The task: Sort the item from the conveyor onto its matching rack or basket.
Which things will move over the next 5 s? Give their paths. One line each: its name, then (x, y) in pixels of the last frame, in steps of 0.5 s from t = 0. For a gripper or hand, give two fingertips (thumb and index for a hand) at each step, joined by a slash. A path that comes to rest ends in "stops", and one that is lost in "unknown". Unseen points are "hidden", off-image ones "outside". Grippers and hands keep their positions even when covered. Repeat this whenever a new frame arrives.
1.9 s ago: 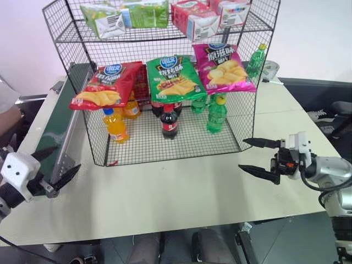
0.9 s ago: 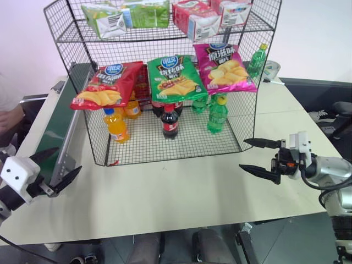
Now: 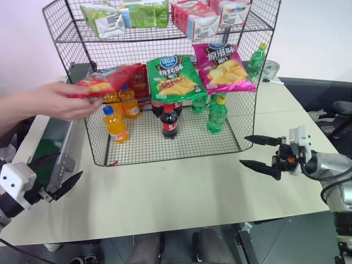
red chip bag: (103, 81) (24, 62) (78, 67) (73, 79) (68, 87) (61, 99) (57, 112) (50, 126) (42, 145) (34, 165) (29, 178)
left gripper: (61, 152)/(84, 170) (66, 151)/(88, 168) (64, 147)/(87, 166) (42, 149)/(71, 166) (28, 153)/(52, 173) (15, 163)/(37, 179) (5, 182)/(27, 199) (12, 184)/(32, 201) (12, 185)/(33, 202) (14, 182)/(34, 200) (20, 189)/(30, 198)
right gripper: (244, 137)/(239, 160) (237, 133)/(231, 156) (227, 134)/(222, 157) (206, 138)/(202, 164) (182, 145)/(184, 177) (183, 145)/(184, 176) (180, 147)/(182, 179) stops
human hand: (90, 90)/(103, 98) (14, 57)/(27, 69) (69, 69)/(76, 78) (42, 80)/(47, 73) (37, 97)/(40, 90) outside outside outside outside outside outside

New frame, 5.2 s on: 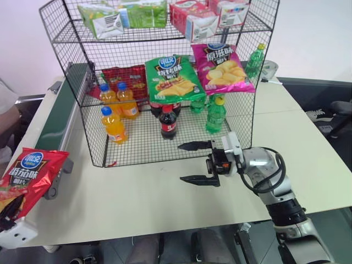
red chip bag: (27, 182) (31, 179) (54, 176) (76, 151) (86, 114) (87, 82) (87, 80) (83, 85) (80, 75) (76, 58) (77, 69)
left gripper: (24, 194)/(27, 198) (26, 186)/(29, 190) (48, 177)/(51, 181) (69, 144)/(72, 148) (77, 95)/(80, 101) (78, 57)/(80, 63) (78, 60)/(81, 65) (76, 81)/(79, 86) (73, 69)/(76, 75) (70, 42)/(72, 50) (74, 58)/(77, 65)
right gripper: (178, 147)/(179, 178) (181, 146)/(183, 177) (197, 132)/(197, 160) (203, 128)/(201, 154) (203, 119)/(200, 143) (201, 111)/(197, 132) (202, 113)/(197, 134) (203, 117)/(199, 139) (203, 118)/(199, 140) stops

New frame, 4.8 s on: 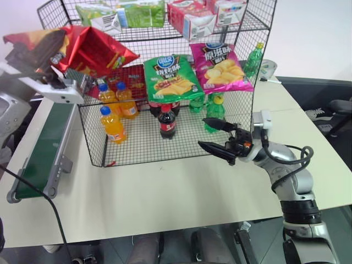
red chip bag: (71, 50) (84, 98) (101, 100) (90, 92) (105, 85) (107, 80) (109, 76) (113, 75) (115, 74) stops
left gripper: (65, 30)/(68, 38) (88, 101)/(90, 106) (105, 106)/(106, 111) (93, 95)/(95, 99) (111, 92)/(113, 96) (113, 85)/(114, 90) (116, 79)/(117, 84) (121, 76)/(122, 81) (122, 76)/(123, 84) (121, 69)/(123, 89) (120, 69)/(122, 96)
right gripper: (202, 119)/(197, 142) (203, 120)/(199, 142) (205, 120)/(200, 143) (205, 121)/(200, 144) (204, 121)/(199, 144) (204, 121)/(199, 144) (205, 120)/(200, 142) (212, 109)/(204, 132) (215, 98)/(204, 121) (214, 101)/(204, 124) (213, 102)/(203, 125)

